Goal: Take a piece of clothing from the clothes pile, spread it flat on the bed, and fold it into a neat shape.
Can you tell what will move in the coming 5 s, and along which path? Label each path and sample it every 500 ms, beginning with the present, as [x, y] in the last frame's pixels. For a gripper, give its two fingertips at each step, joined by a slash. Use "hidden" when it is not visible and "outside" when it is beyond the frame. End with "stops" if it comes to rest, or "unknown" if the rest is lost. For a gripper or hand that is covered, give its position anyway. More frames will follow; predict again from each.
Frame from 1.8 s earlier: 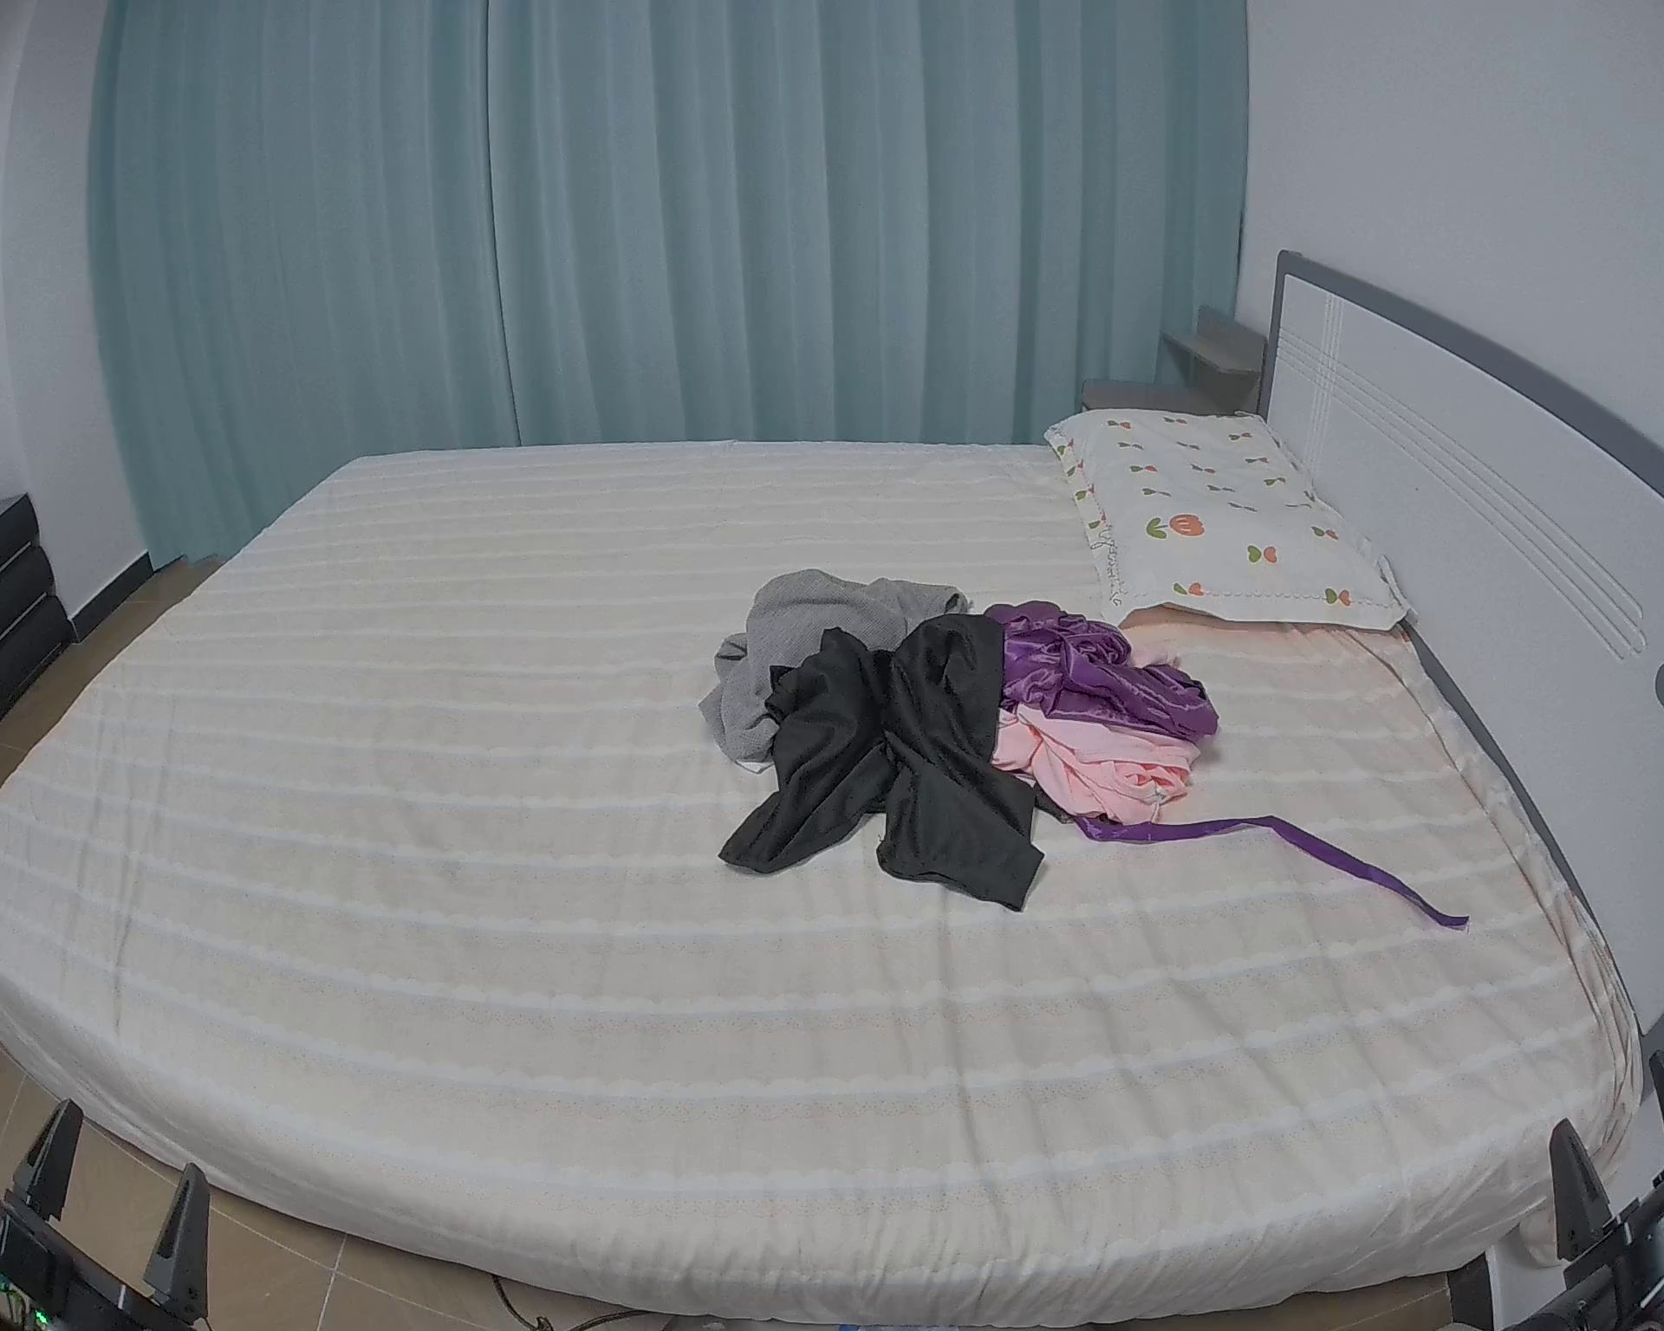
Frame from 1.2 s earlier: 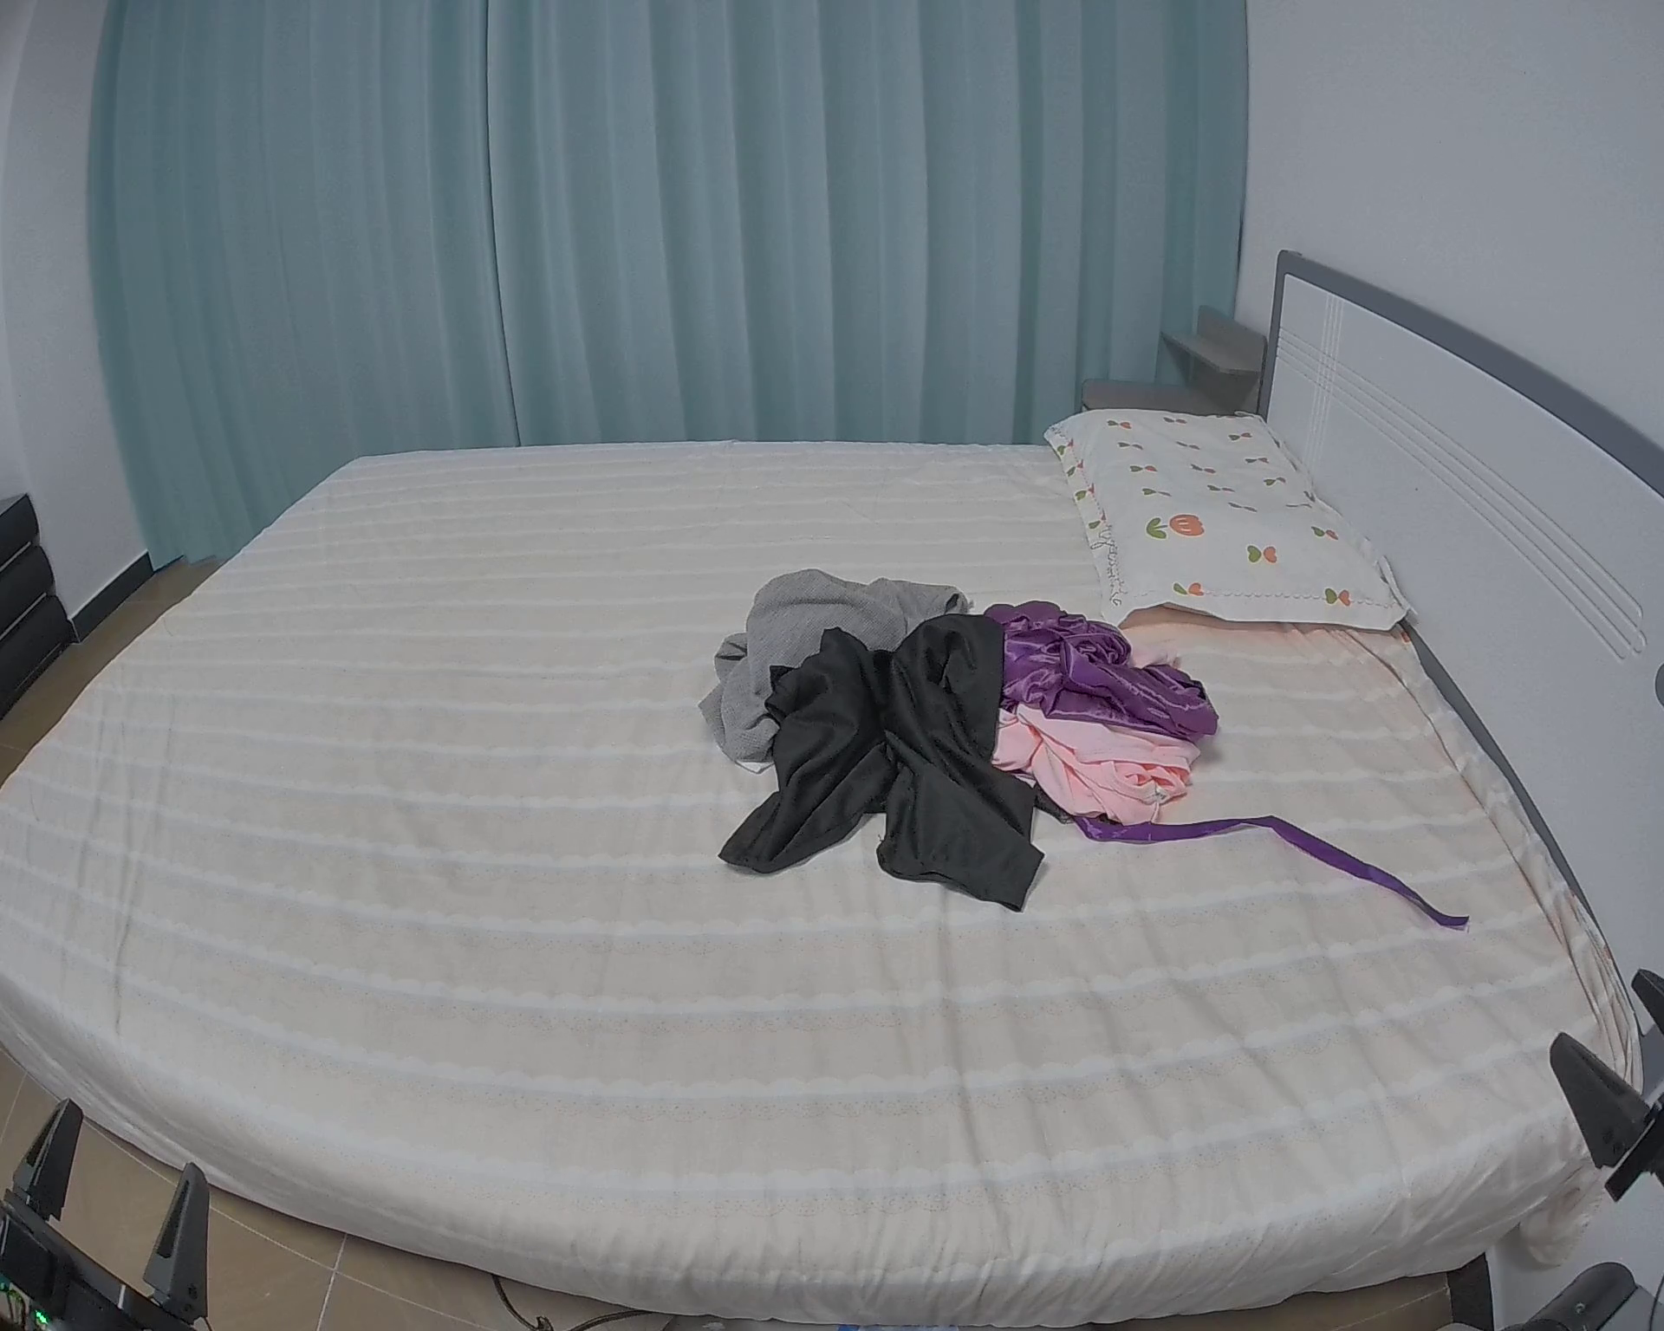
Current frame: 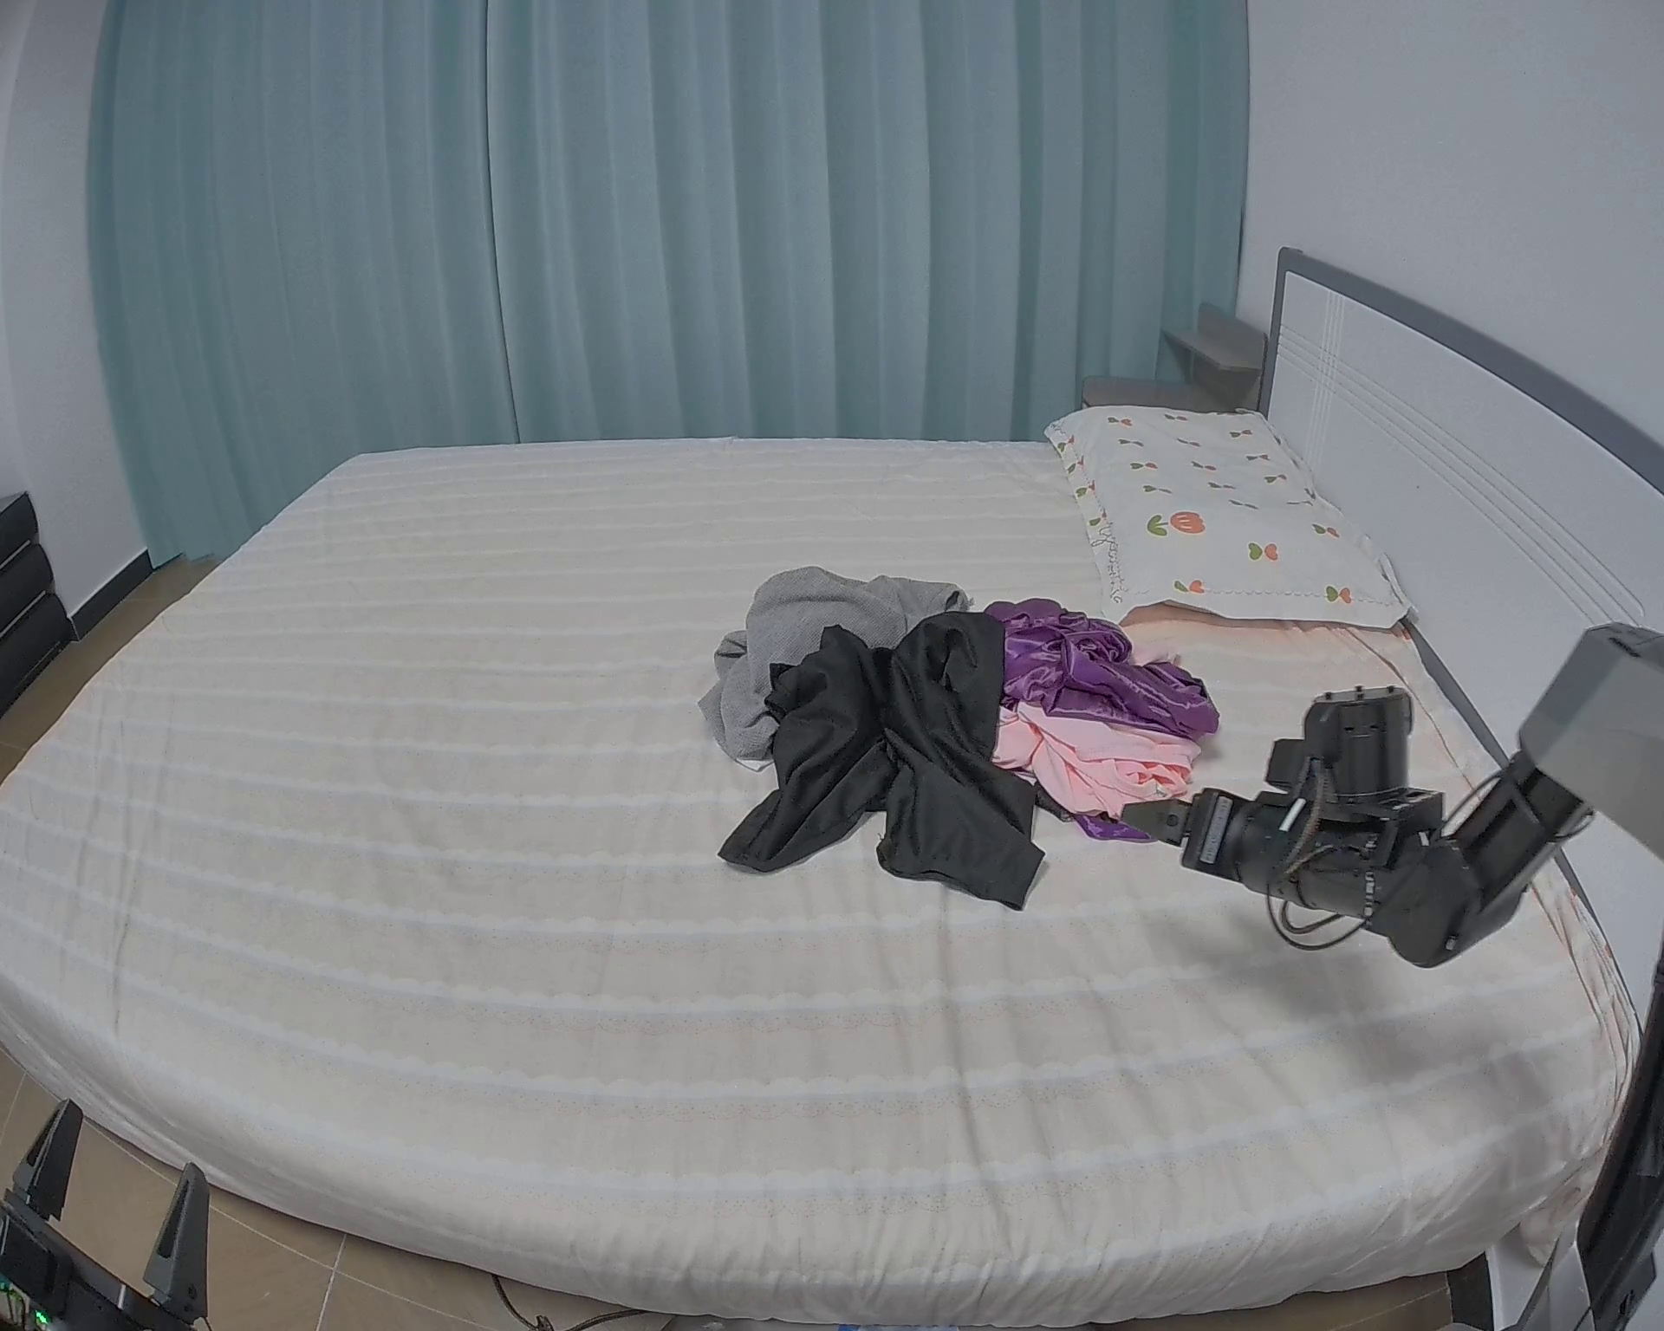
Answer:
black T-shirt: [897, 757] [897, 757] [897, 757] [897, 755] [903, 760] [928, 783] [960, 810] [990, 833] [1007, 846] stops
robot's left gripper: [79, 1108]/[196, 1170] [79, 1108]/[196, 1170] [79, 1108]/[196, 1170] [79, 1108]/[196, 1170] [79, 1108]/[196, 1170] [79, 1108]/[196, 1170] [79, 1107]/[197, 1171] [79, 1107]/[197, 1171] [40, 1071]/[143, 1130] [99, 952]/[198, 1026] [360, 978]/[478, 1031]
robot's right gripper: [1128, 818]/[1218, 847] [1009, 821]/[1092, 858] [947, 839]/[1029, 876] [977, 854]/[984, 857] [1009, 857]/[1013, 861] [1105, 854]/[1110, 858] [1219, 822]/[1223, 826] [1261, 781]/[1263, 785] [1267, 752]/[1269, 757] [1246, 750]/[1248, 754] [1240, 743]/[1242, 747]

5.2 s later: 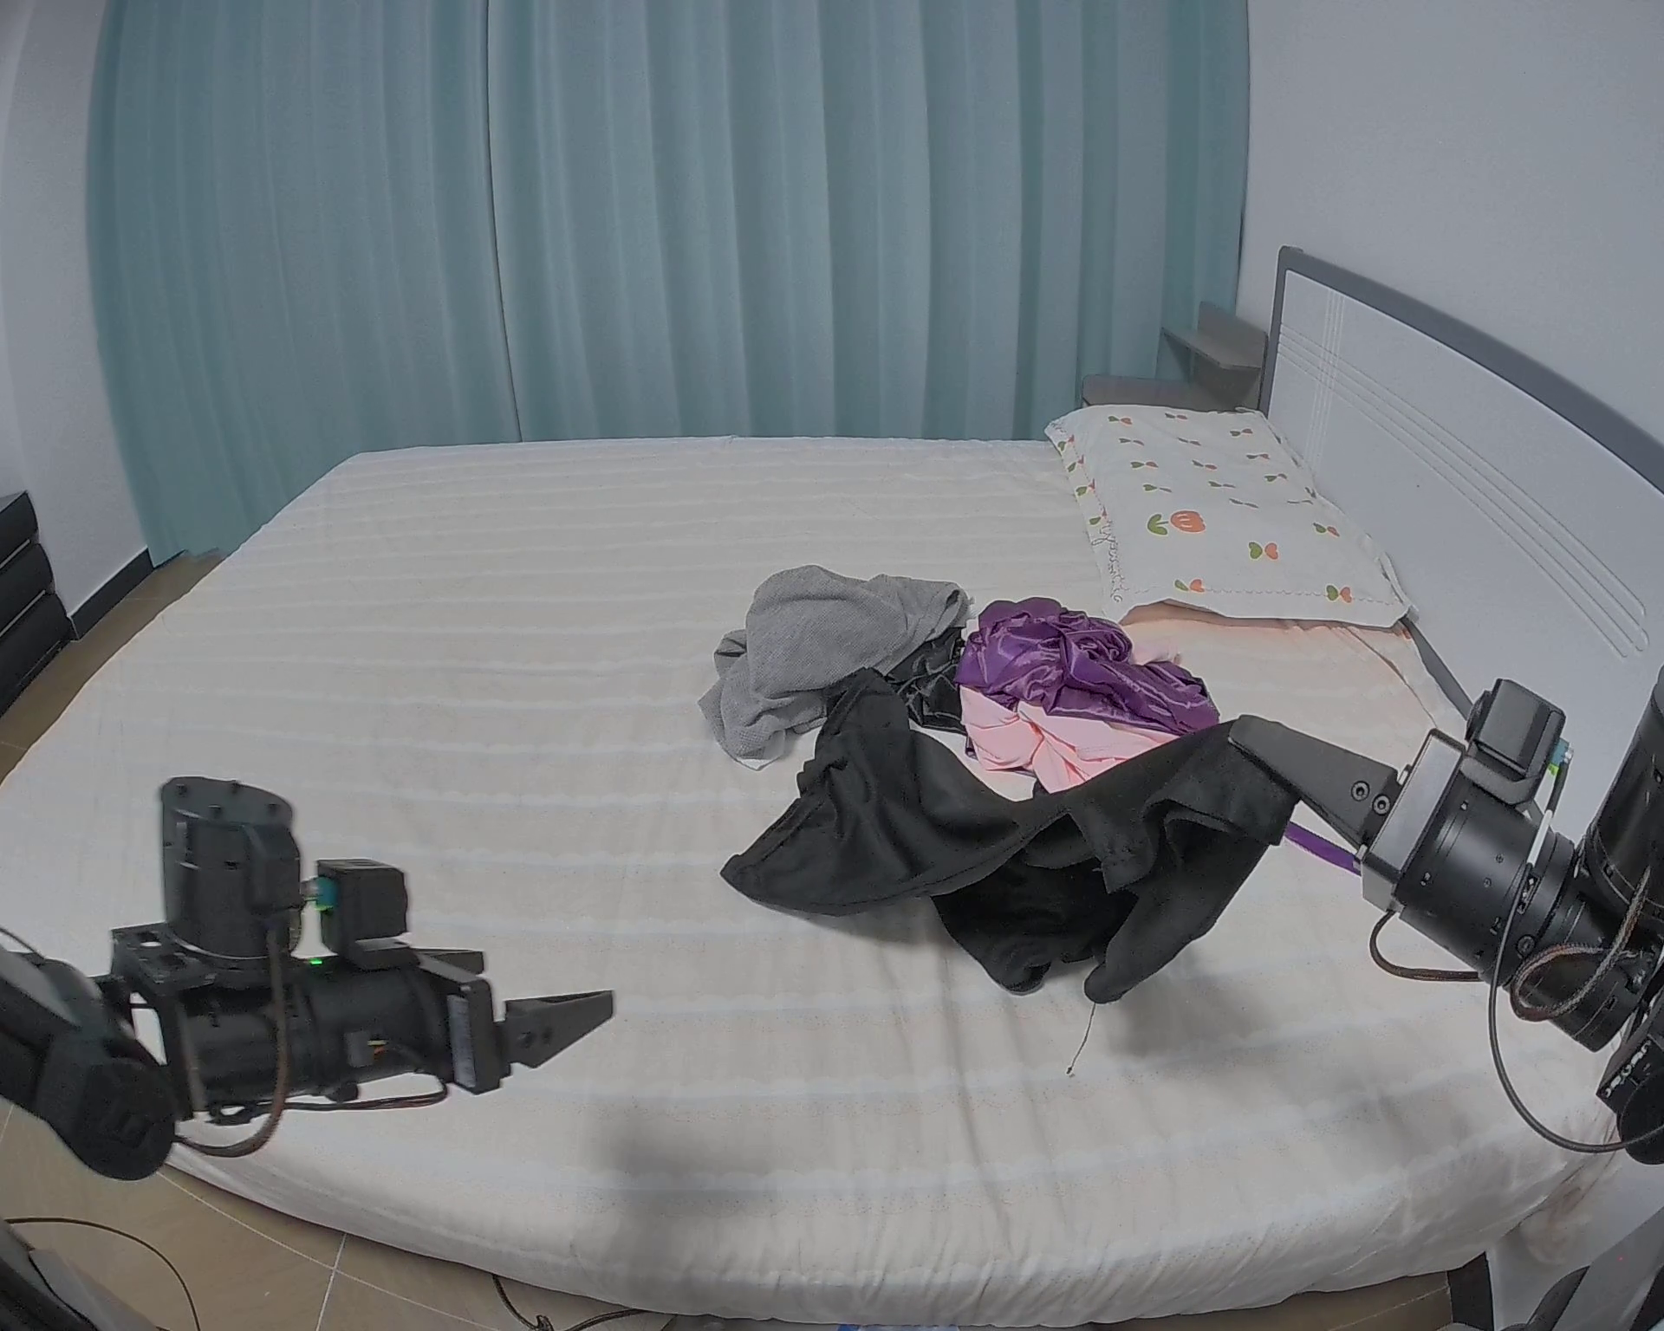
black T-shirt: [1004, 842] [1007, 843] [1010, 844] [1013, 846] [1014, 865] [992, 845] [956, 793] [932, 810] [918, 872] [903, 934] [889, 944]
robot's left gripper: [477, 964]/[603, 1003] [696, 949]/[821, 974] [762, 923]/[877, 943] [816, 906]/[851, 911] [767, 919]/[774, 919] [653, 837]/[660, 835] [511, 671]/[517, 666] [546, 787]/[552, 782] [607, 931]/[612, 927] [603, 975]/[609, 971] [607, 985]/[612, 981]
robot's right gripper: [1241, 731]/[1244, 735] [1252, 705]/[1253, 710] [1258, 702]/[1260, 706] [1258, 697]/[1260, 702] [1260, 713]/[1262, 717] [1253, 621]/[1256, 626] [1280, 417]/[1283, 422] [1189, 670]/[1192, 675] [1144, 799]/[1148, 804] [1152, 811]/[1156, 816] [1148, 822]/[1151, 827]

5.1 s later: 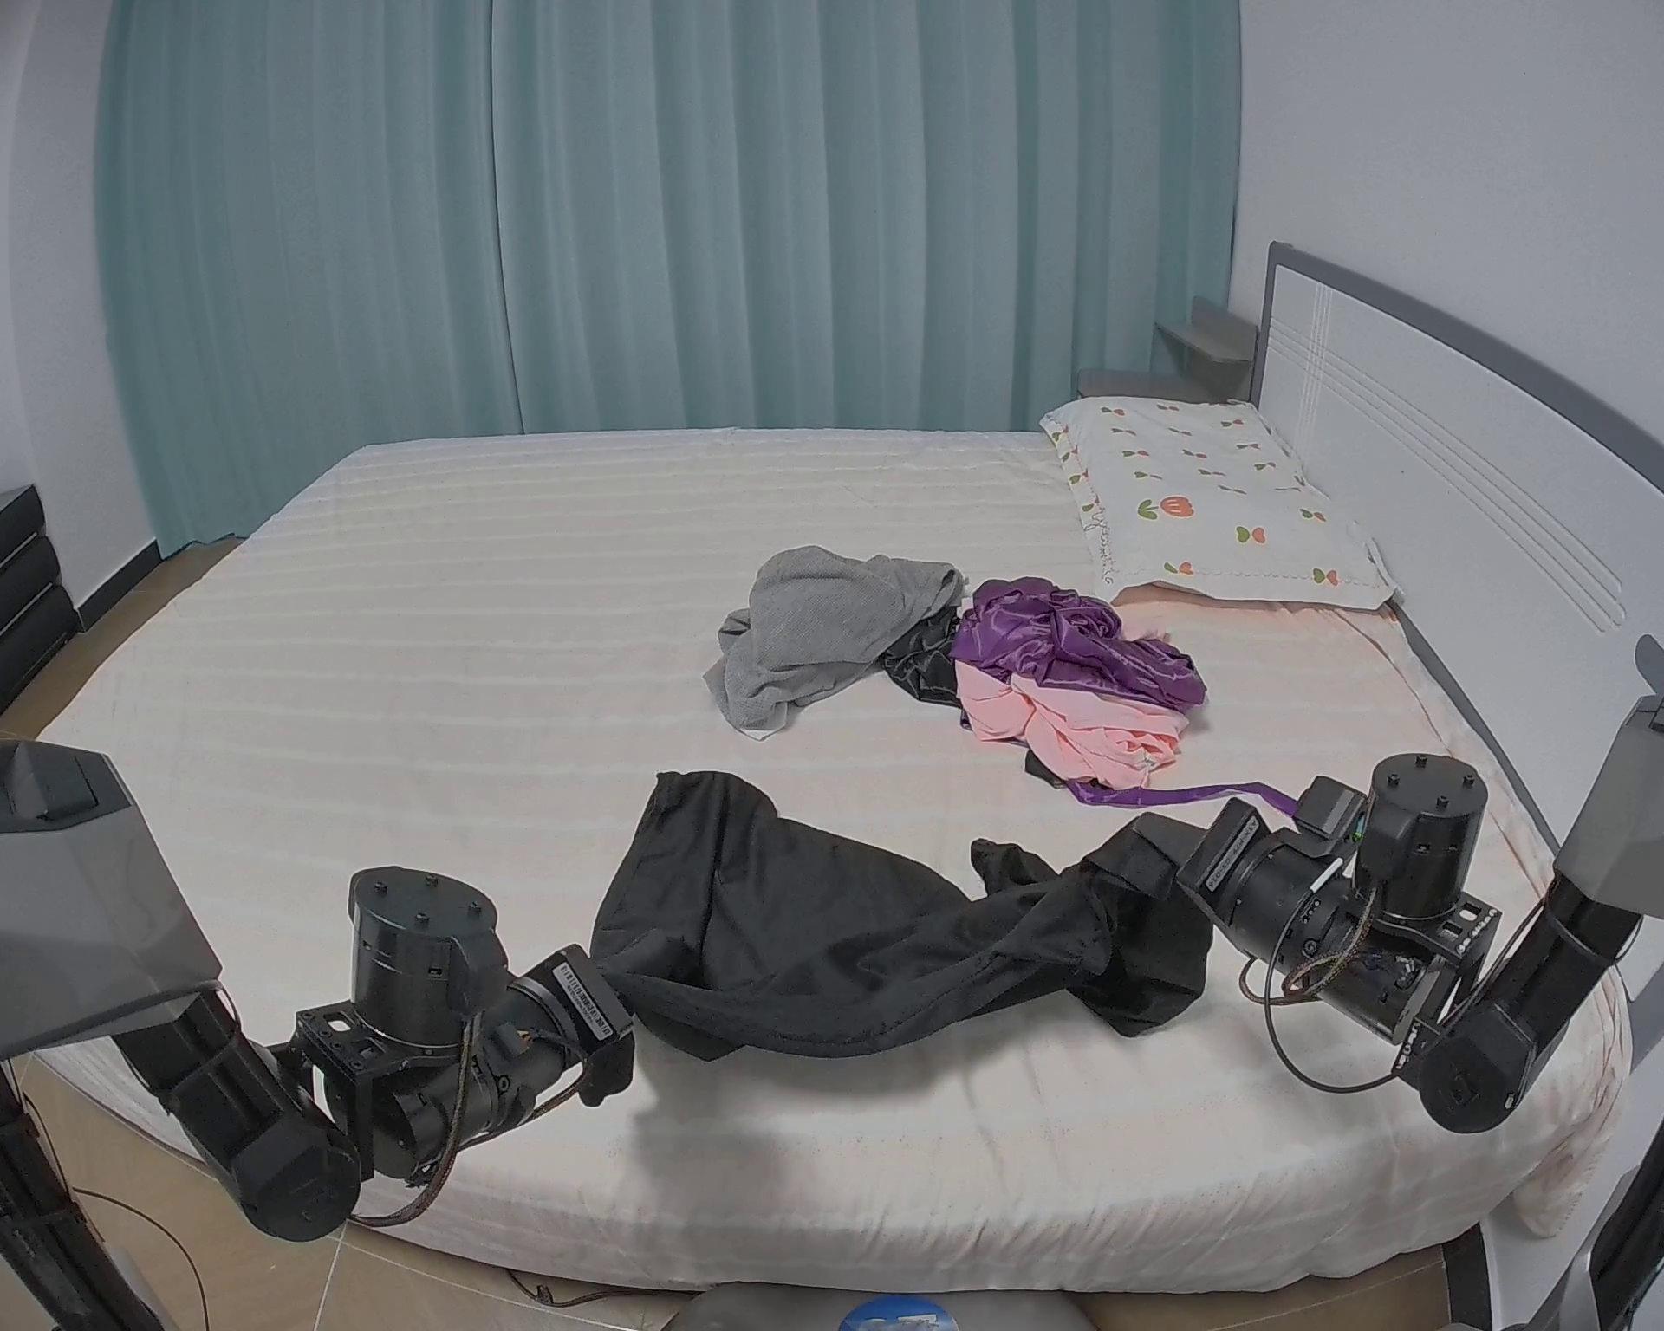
black T-shirt: [887, 938] [884, 933] [905, 928] [929, 929] [953, 930] [970, 933] [978, 938] [984, 944] [980, 942] [963, 907] [982, 862]
robot's left gripper: [607, 986]/[613, 982] [609, 976]/[614, 972] [606, 973]/[611, 969] [607, 976]/[612, 972] [604, 973]/[610, 969] [601, 966]/[607, 962] [601, 962]/[606, 958] [604, 966]/[609, 961] [611, 972]/[617, 967] [586, 927]/[591, 922] [497, 832]/[503, 826]
robot's right gripper: [1146, 824]/[1150, 829] [1147, 829]/[1151, 833] [1156, 817]/[1160, 822] [1167, 810]/[1170, 815] [1171, 806]/[1175, 810] [1172, 796]/[1175, 800] [1172, 796]/[1176, 801] [1167, 805]/[1170, 809] [1166, 812]/[1169, 816] [1185, 773]/[1188, 778] [1308, 628]/[1310, 634]

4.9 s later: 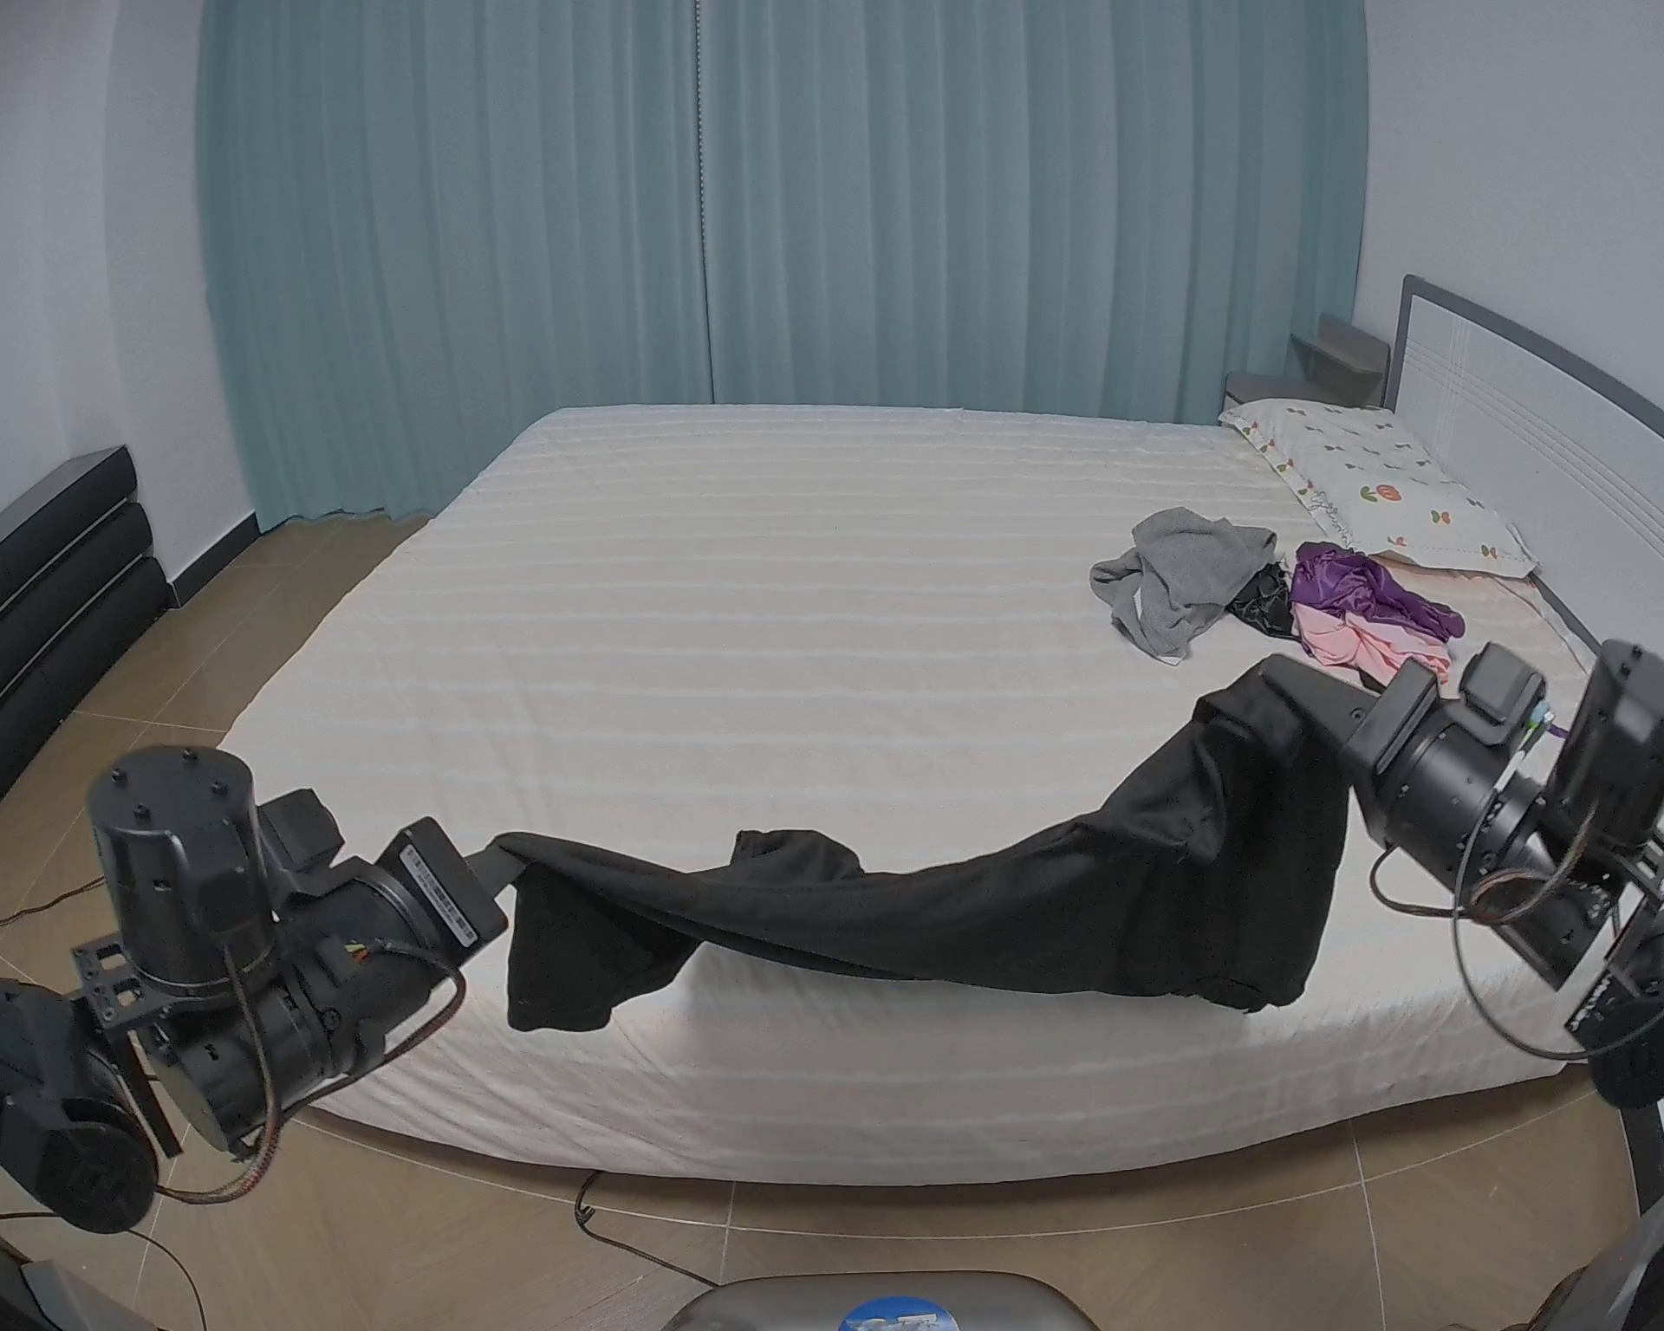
black T-shirt: [988, 884] [956, 775] [925, 747] [897, 839] [887, 894] [880, 940] [875, 970] [873, 978] [871, 986] [869, 1002] [866, 1019]
robot's left gripper: [520, 861]/[525, 856] [423, 604]/[428, 596] [491, 556]/[496, 549] [554, 610]/[558, 605] [592, 713]/[597, 708] [586, 803]/[642, 749] [557, 830]/[635, 755] [517, 842]/[595, 759] [482, 894]/[558, 804] [489, 934]/[565, 841] [499, 957]/[567, 855]
robot's right gripper: [1272, 669]/[1275, 675] [1376, 363]/[1379, 371] [1245, 373]/[1249, 378] [1161, 481]/[1166, 484] [1119, 606]/[1124, 608] [1082, 703]/[1110, 715] [1080, 715]/[1156, 761] [1149, 751]/[1216, 810] [1161, 796]/[1231, 857] [1145, 841]/[1217, 900] [1093, 869]/[1168, 924]

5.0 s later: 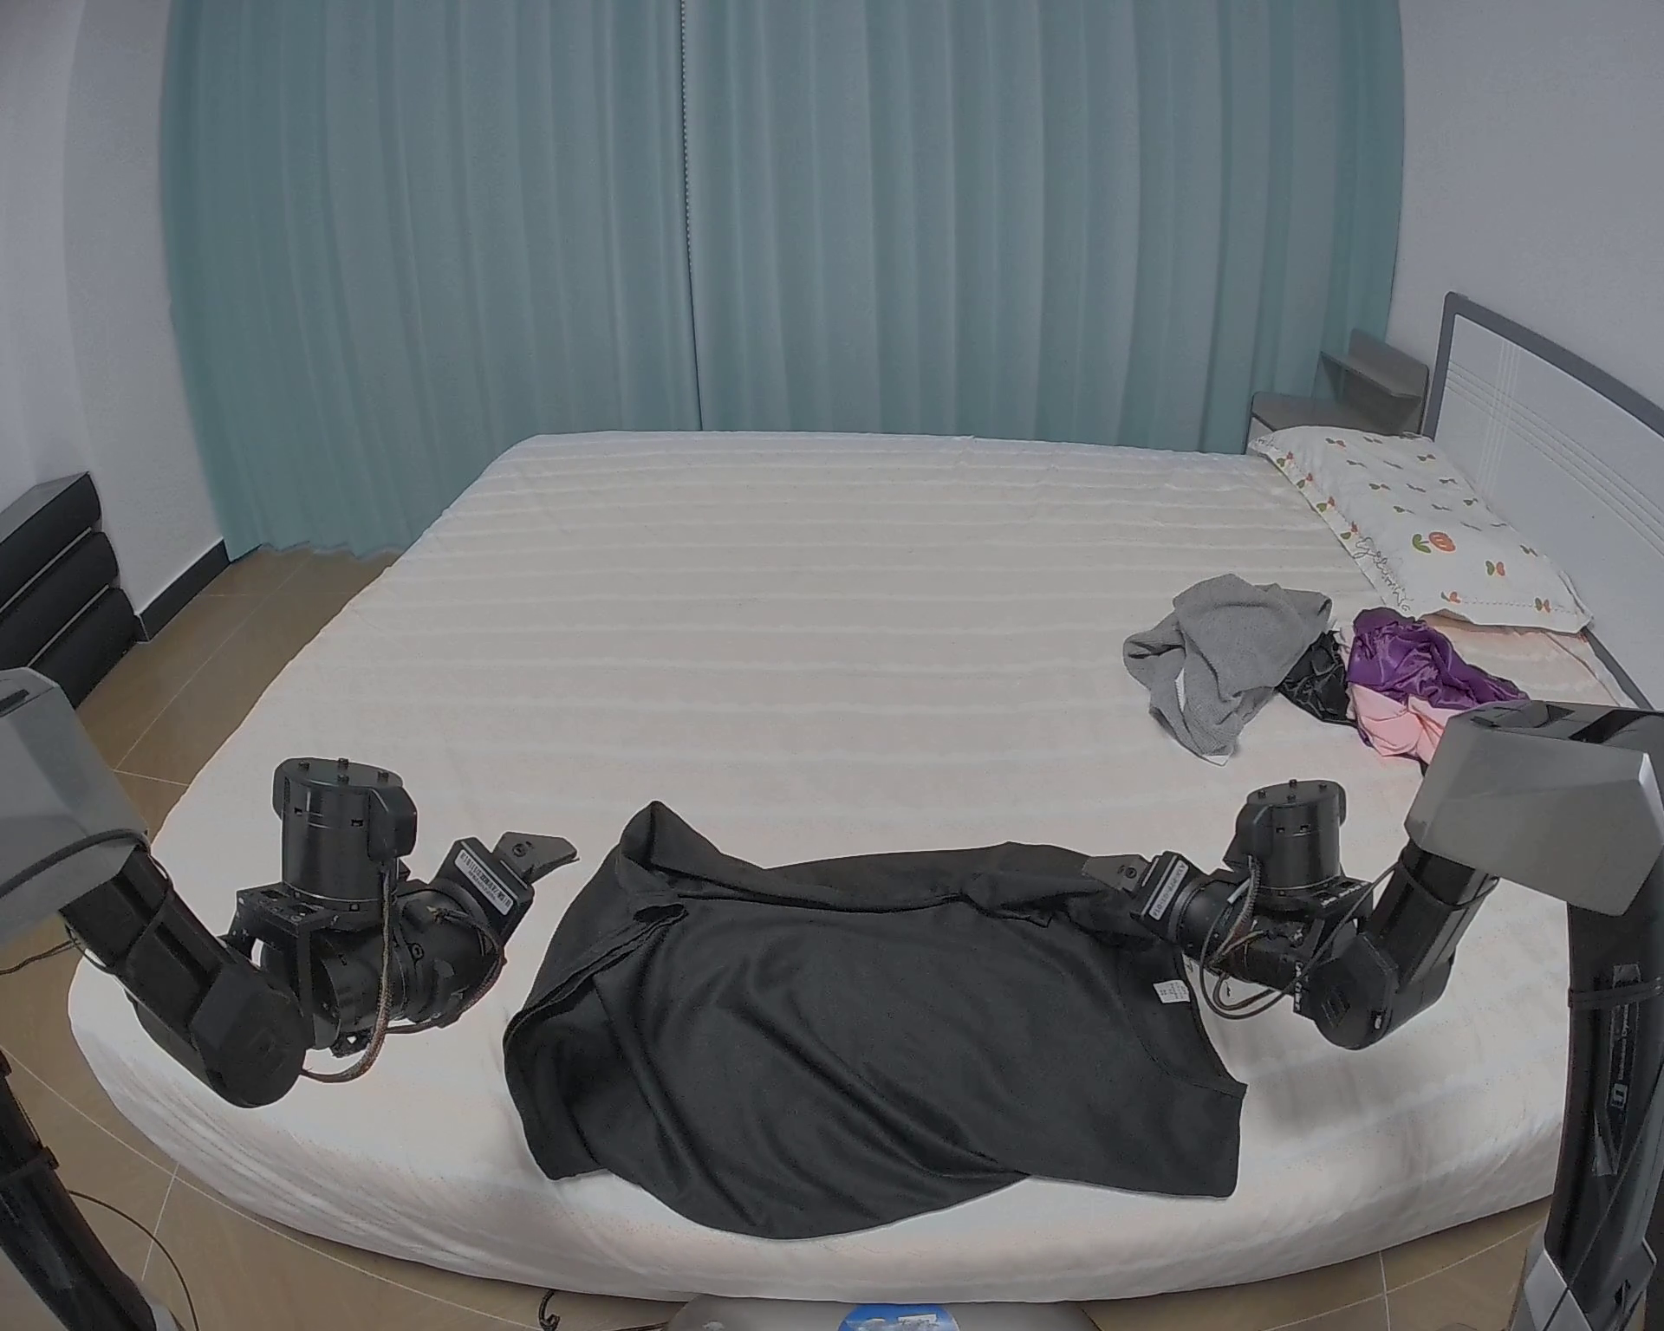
robot's left gripper: [499, 957]/[567, 855] [502, 968]/[565, 861] [504, 970]/[566, 863] [505, 975]/[568, 869] [514, 970]/[575, 869] [515, 981]/[576, 881] [530, 892]/[606, 808] [609, 850]/[691, 781] [666, 881]/[752, 823] [688, 849]/[695, 845] [645, 815]/[654, 809]
robot's right gripper: [1093, 869]/[1168, 924] [1064, 880]/[1144, 927] [1088, 887]/[1146, 920] [1121, 850]/[1126, 853] [1132, 748]/[1136, 752] [1103, 728]/[1163, 786] [1134, 769]/[1191, 839] [1181, 817]/[1229, 894] [1195, 843]/[1240, 921] [1186, 852]/[1234, 930] [1183, 854]/[1231, 931]

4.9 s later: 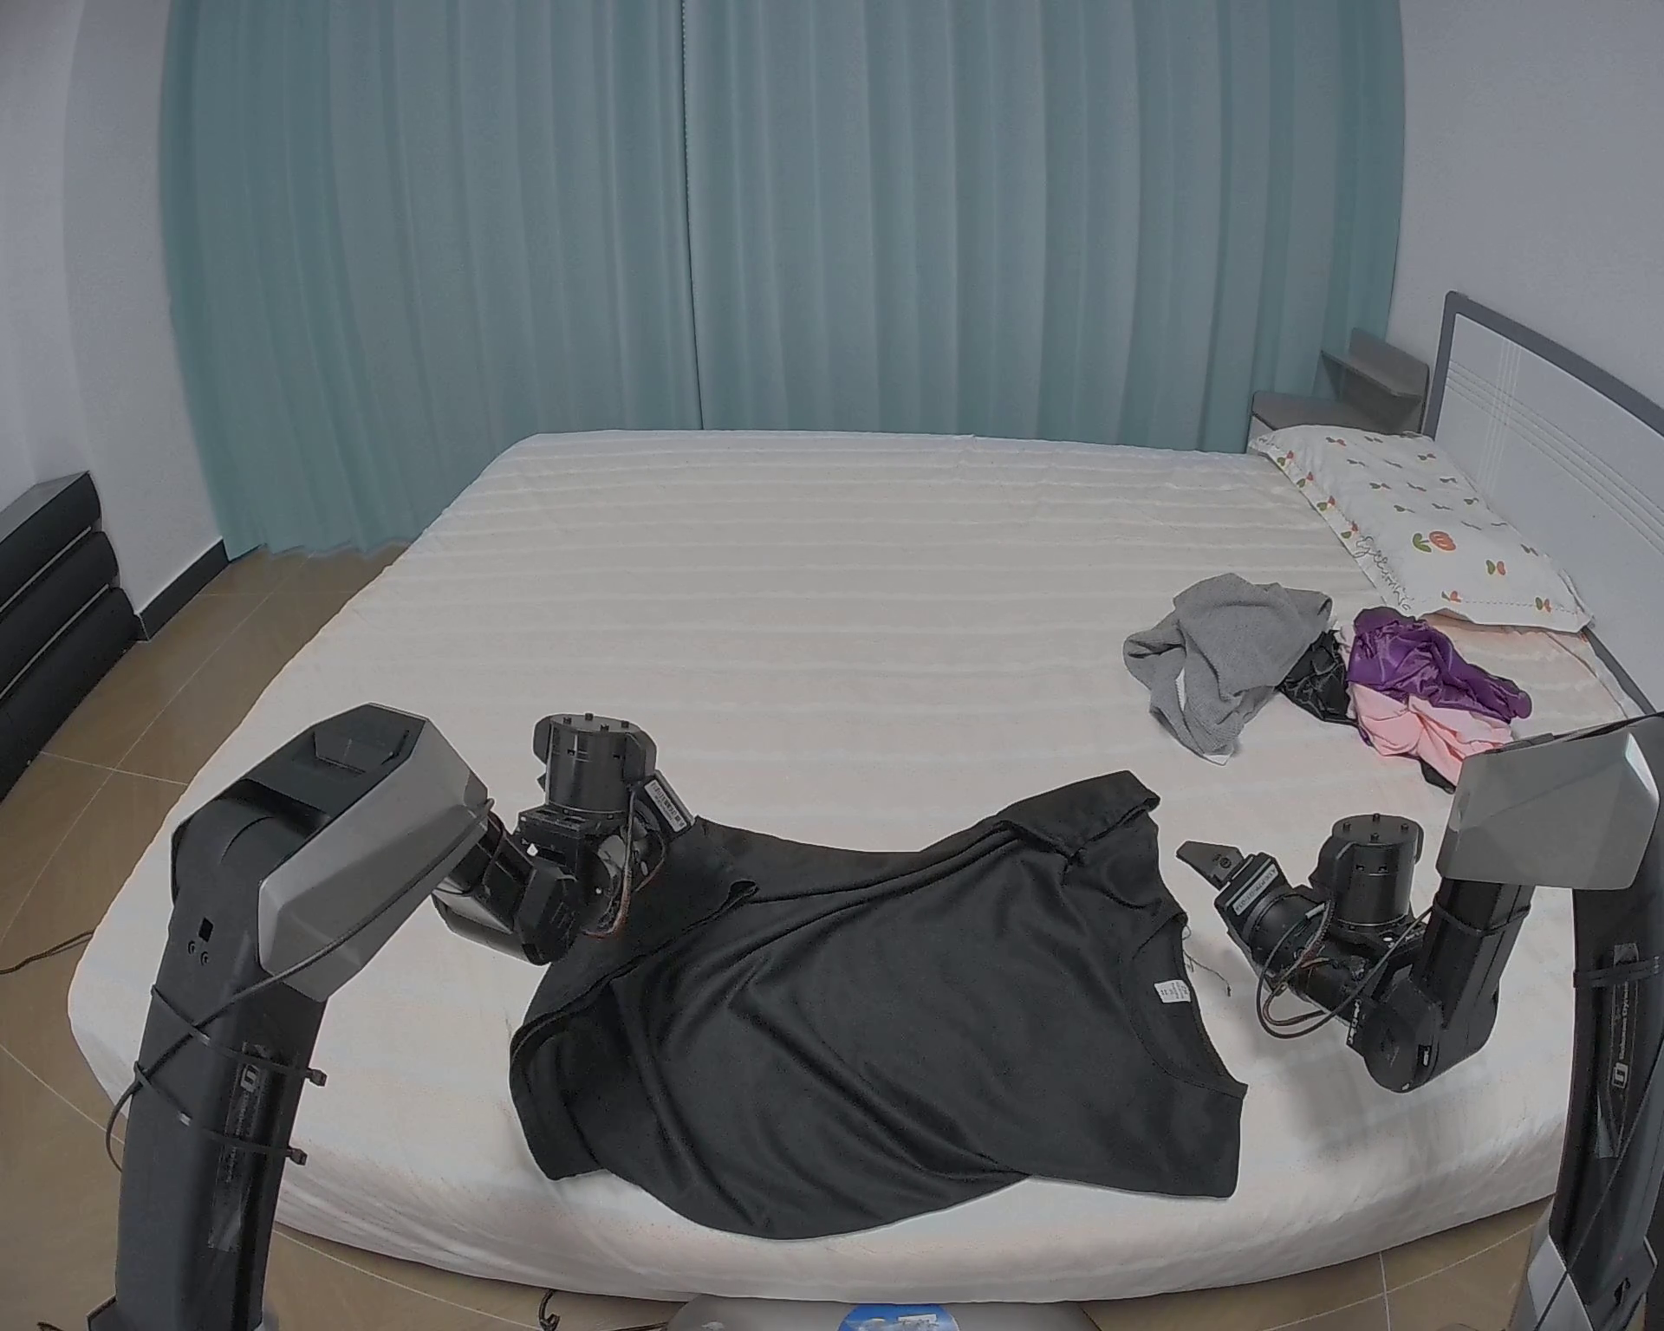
black T-shirt: [884, 1011] [884, 1011] [884, 1011] [881, 1008] [876, 1003] [871, 998] [865, 990] [863, 990] [864, 987] [869, 981] [875, 974]
robot's left gripper: [645, 815]/[650, 812] [646, 857]/[746, 818] [664, 880]/[766, 858] [669, 868]/[676, 867] [578, 788]/[584, 785] [564, 789]/[569, 786] [525, 764]/[530, 760] [519, 767]/[524, 763] [513, 760]/[518, 756] [521, 721]/[525, 716] [516, 787]/[562, 733]
robot's right gripper: [1184, 854]/[1232, 931] [1173, 863]/[1223, 938] [1164, 876]/[1215, 950] [1159, 885]/[1211, 958] [1135, 886]/[1192, 953] [1096, 842]/[1162, 907] [1100, 810]/[1171, 865] [1091, 805]/[1161, 851] [1137, 765]/[1141, 768] [1164, 702]/[1168, 705] [1123, 739]/[1173, 776]

